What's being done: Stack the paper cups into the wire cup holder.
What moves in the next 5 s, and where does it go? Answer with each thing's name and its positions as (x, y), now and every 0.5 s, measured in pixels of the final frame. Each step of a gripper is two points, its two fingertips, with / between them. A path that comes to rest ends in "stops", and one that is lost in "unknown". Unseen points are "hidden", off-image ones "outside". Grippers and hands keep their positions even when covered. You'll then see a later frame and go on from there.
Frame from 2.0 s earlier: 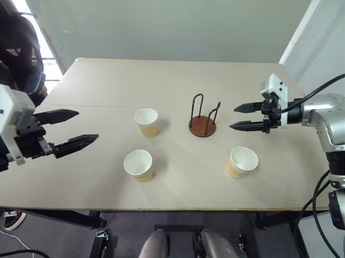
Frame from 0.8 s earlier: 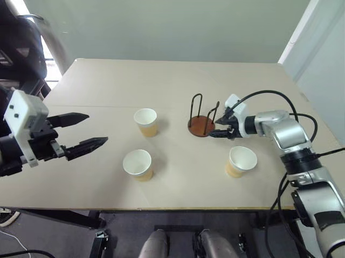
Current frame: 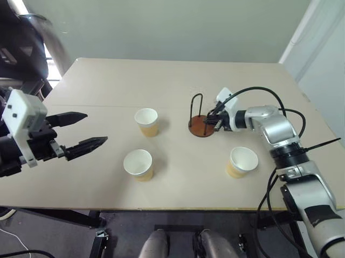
wire cup holder with wooden base: (203, 118) (190, 142) (185, 168) stops
yellow and white paper cup: (242, 162) (242, 162) (242, 162) (242, 162) (242, 162) (242, 162) (242, 162) (241, 162) (232, 147) (200, 135) (190, 143)
left gripper: (88, 115)/(108, 138) (87, 115)/(107, 138) (88, 114)/(108, 136) (88, 111)/(107, 134) (96, 110)/(113, 134) (116, 126)/(126, 153) (130, 147)/(135, 177) (128, 149)/(134, 180) (123, 147)/(129, 178) (120, 149)/(127, 178) (121, 151)/(128, 183)
right gripper: (205, 118)/(203, 121) (198, 141)/(198, 145) (194, 167)/(195, 171) (196, 166)/(199, 177) (219, 151)/(231, 179) (236, 141)/(248, 171) (234, 155)/(246, 183) (239, 166)/(243, 172) (236, 150)/(234, 157) (213, 138)/(211, 147) (199, 146)/(199, 154)

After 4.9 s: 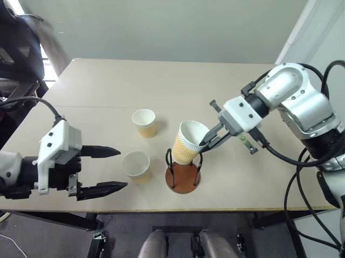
wire cup holder with wooden base: (184, 170) (184, 170) (184, 170) (184, 170) (184, 172) (185, 173) (186, 173) (187, 174) (191, 174) (195, 175) (197, 174)
yellow and white paper cup: (190, 142) (190, 147) (188, 158) (185, 166) (186, 168) (188, 168) (189, 169) (190, 169) (194, 169) (198, 170) (200, 170)
yellow and white paper cup: (136, 167) (136, 167) (136, 167) (136, 167) (136, 168) (135, 168) (134, 166) (133, 169) (160, 147) (197, 125) (202, 140)
yellow and white paper cup: (143, 123) (143, 123) (143, 123) (143, 123) (143, 123) (145, 123) (146, 124) (146, 124) (152, 123) (155, 123) (156, 123)
left gripper: (121, 153)/(128, 184) (119, 144)/(126, 180) (116, 148)/(124, 183) (113, 153)/(121, 187) (120, 156)/(124, 187) (125, 162)/(125, 191) (130, 164)/(128, 185) (128, 170)/(130, 179) (151, 146)/(154, 154) (183, 122)/(187, 132) (190, 136)/(191, 147)
right gripper: (199, 145)/(199, 153) (198, 151)/(198, 159) (191, 153)/(199, 165) (184, 152)/(202, 172) (233, 133)/(243, 155) (262, 117)/(268, 148) (266, 108)/(270, 144) (270, 108)/(273, 143) (291, 104)/(288, 143) (315, 100)/(304, 142) (320, 100)/(307, 143)

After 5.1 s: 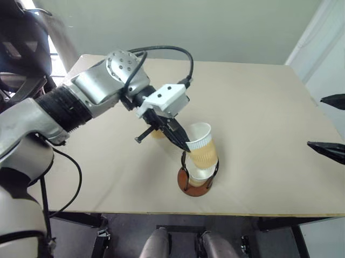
yellow and white paper cup: (201, 145) (198, 151) (197, 153) (198, 164) (197, 164) (202, 164) stops
yellow and white paper cup: (156, 123) (156, 123) (156, 123) (156, 123) (156, 123) (160, 124) (156, 124) (155, 126) (199, 110) (202, 138) (202, 146)
left gripper: (190, 141)/(191, 152) (188, 148)/(188, 157) (188, 151)/(187, 160) (202, 144)/(178, 164) (155, 109)/(152, 130) (160, 117)/(156, 137) (158, 127)/(158, 134) (156, 127)/(157, 132) (196, 110)/(197, 117) (197, 138)/(196, 145) (197, 146)/(196, 153)
right gripper: (320, 101)/(307, 143) (322, 108)/(308, 150) (322, 114)/(306, 155) (322, 115)/(306, 156) (324, 104)/(310, 146) (315, 104)/(301, 146) (313, 106)/(300, 148) (314, 105)/(301, 147) (321, 100)/(307, 142) (323, 100)/(309, 143) (322, 104)/(308, 146)

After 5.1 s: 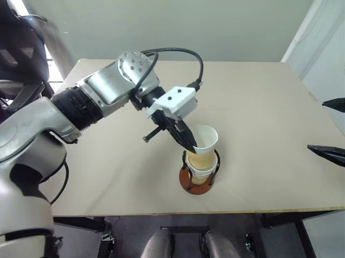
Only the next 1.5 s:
yellow and white paper cup: (202, 146) (203, 156) (200, 161) (197, 162)
left gripper: (197, 147)/(196, 153) (209, 138)/(197, 152) (170, 114)/(164, 136) (96, 102)/(112, 117)
right gripper: (322, 104)/(307, 146) (317, 104)/(303, 145) (308, 101)/(294, 134) (303, 97)/(287, 119)

